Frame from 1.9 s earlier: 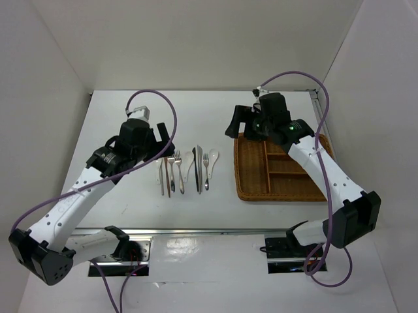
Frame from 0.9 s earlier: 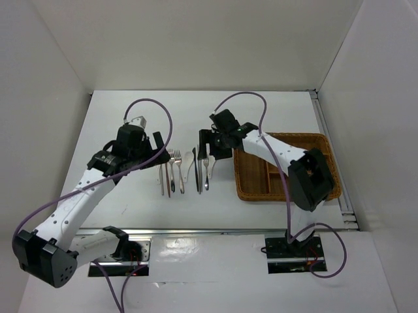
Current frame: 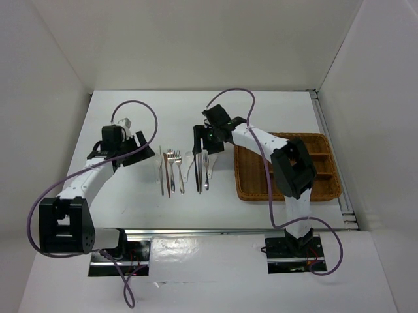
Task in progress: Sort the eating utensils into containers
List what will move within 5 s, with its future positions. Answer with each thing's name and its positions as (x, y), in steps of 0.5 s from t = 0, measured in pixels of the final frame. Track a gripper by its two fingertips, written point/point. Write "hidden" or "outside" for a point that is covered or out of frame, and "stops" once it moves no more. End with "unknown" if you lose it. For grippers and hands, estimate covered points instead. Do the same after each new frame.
white ceramic spoon: (157, 168) (157, 168) (157, 168) (159, 166) (160, 163) (165, 156) (177, 149) (182, 141) hidden hidden (289, 142)
robot's left gripper: (139, 159)/(153, 153) (144, 160)/(153, 154) (145, 162)/(153, 158) (148, 161)/(154, 157) (154, 158)/(154, 158) (156, 151)/(156, 151) (175, 139)/(175, 139) (177, 134)/(177, 134) (169, 140)/(180, 137) (162, 141)/(173, 136) (163, 144)/(174, 139)
robot's right gripper: (194, 153)/(207, 153) (192, 147)/(206, 146) (193, 145)/(206, 144) (193, 144)/(206, 144) (193, 146)/(206, 145) (179, 148)/(191, 146) (173, 154)/(183, 151) (181, 158)/(184, 157) (194, 147)/(194, 147) (277, 131)/(277, 131) (286, 146)/(286, 146)

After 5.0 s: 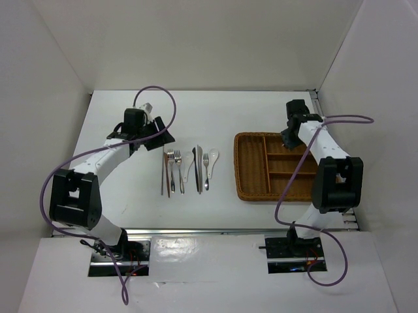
white ceramic spoon: (187, 165) (187, 165) (187, 165) (187, 165) (187, 165) (191, 163) (195, 154) (199, 148) (202, 142) (239, 135) (277, 139)
robot's left gripper: (163, 144)/(174, 139) (163, 144)/(174, 139) (168, 148)/(179, 144) (180, 155)/(191, 153) (181, 157)/(191, 155) (186, 156)/(190, 155) (189, 152)/(189, 152) (197, 137)/(197, 137) (198, 133)/(198, 133) (187, 140)/(196, 138) (180, 151)/(190, 149)
robot's right gripper: (286, 146)/(286, 146) (283, 149)/(283, 149) (279, 146)/(281, 150) (276, 127)/(279, 131) (271, 129)/(274, 132) (268, 128)/(271, 131) (232, 132)/(237, 133) (196, 150)/(206, 150) (194, 153)/(198, 153) (220, 144)/(220, 144) (284, 141)/(284, 141)

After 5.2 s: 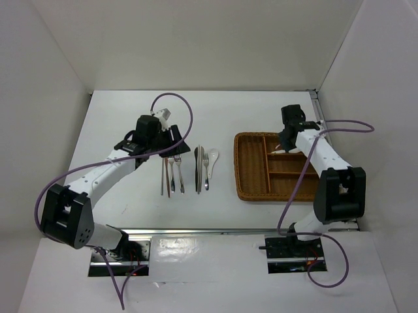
white ceramic spoon: (213, 162) (213, 162) (213, 162) (213, 162) (213, 162) (213, 162) (214, 162) (217, 162) (221, 144) (224, 145) (258, 147)
robot's left gripper: (179, 151)/(189, 148) (179, 154)/(190, 151) (186, 147)/(196, 145) (202, 147)/(210, 146) (206, 143)/(214, 143) (208, 148)/(214, 148) (210, 152)/(213, 152) (212, 152)/(213, 152) (217, 132)/(217, 132) (217, 138)/(218, 138) (199, 139)/(208, 139)
robot's right gripper: (284, 145)/(284, 145) (283, 148)/(283, 148) (283, 138)/(285, 145) (280, 134)/(284, 140) (280, 139)/(285, 144) (280, 140)/(284, 145) (279, 140)/(283, 145) (266, 135)/(271, 138) (219, 148)/(230, 148) (220, 155)/(220, 155) (258, 149)/(258, 149)

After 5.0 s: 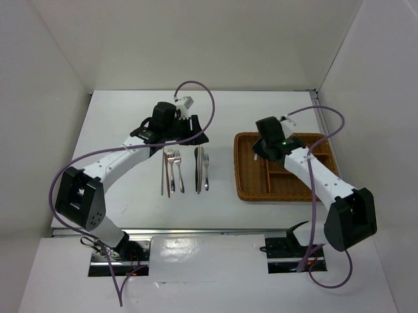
white ceramic spoon: (261, 147) (287, 143) (285, 144) stops
robot's left gripper: (199, 139)/(208, 139) (182, 142)/(192, 142) (177, 144)/(187, 143) (177, 145)/(187, 145) (161, 153)/(170, 150) (164, 150)/(172, 148) (165, 146)/(170, 145) (165, 146)/(170, 145) (166, 148)/(171, 147) (167, 150)/(170, 149) (171, 149)/(171, 149)
robot's right gripper: (258, 149)/(258, 149) (286, 149)/(286, 149) (281, 143)/(281, 145) (275, 134)/(278, 142) (260, 133)/(265, 138) (261, 136)/(267, 140) (260, 138)/(266, 142) stops

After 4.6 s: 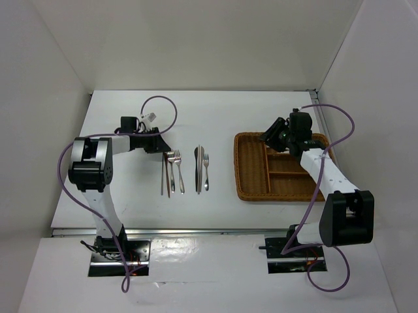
silver fork: (172, 170) (177, 168) (184, 166) (193, 163) (202, 160) (209, 157) (239, 154) (287, 160) (289, 161) (290, 162) (293, 164)
robot's left gripper: (167, 150)/(170, 149) (172, 148)/(172, 148) (171, 141)/(171, 141) (177, 128)/(177, 128) (197, 134)/(197, 134) (198, 133)/(200, 133) (181, 132)/(188, 132) (178, 134)/(186, 134) (178, 137)/(186, 136) (178, 142)/(186, 142) (178, 145)/(186, 144)
robot's right gripper: (259, 137)/(265, 142) (257, 138)/(263, 142) (238, 135)/(244, 137) (200, 146)/(213, 146) (190, 152)/(203, 149) (200, 153)/(200, 153) (249, 145)/(249, 145) (294, 161)/(294, 161) (298, 164)/(298, 164) (299, 163)/(299, 163) (301, 161)/(301, 163)

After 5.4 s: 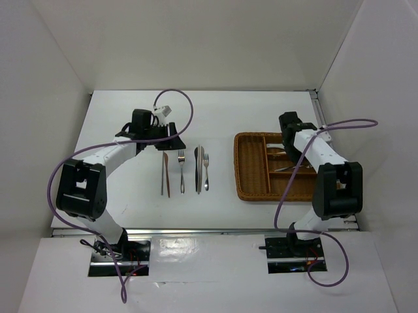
silver fork: (182, 171) (182, 171) (182, 171) (186, 171) (195, 166) (206, 156) (211, 155) (254, 156) (291, 162) (295, 167) (297, 171)
robot's left gripper: (177, 147)/(185, 146) (175, 157)/(183, 156) (178, 154)/(185, 153) (184, 154)/(184, 154) (191, 144)/(191, 144) (204, 137)/(204, 137) (203, 133)/(205, 133) (188, 134)/(196, 134) (181, 142)/(190, 141) (181, 143)/(189, 143) (189, 147)/(197, 146)
robot's right gripper: (296, 156)/(299, 162) (271, 138)/(275, 141) (260, 137)/(265, 139) (253, 137)/(258, 138) (215, 141)/(223, 141) (194, 152)/(204, 150) (205, 151)/(205, 151) (259, 152)/(259, 152) (297, 165)/(297, 165) (296, 166)/(297, 168) (294, 152)/(299, 159)

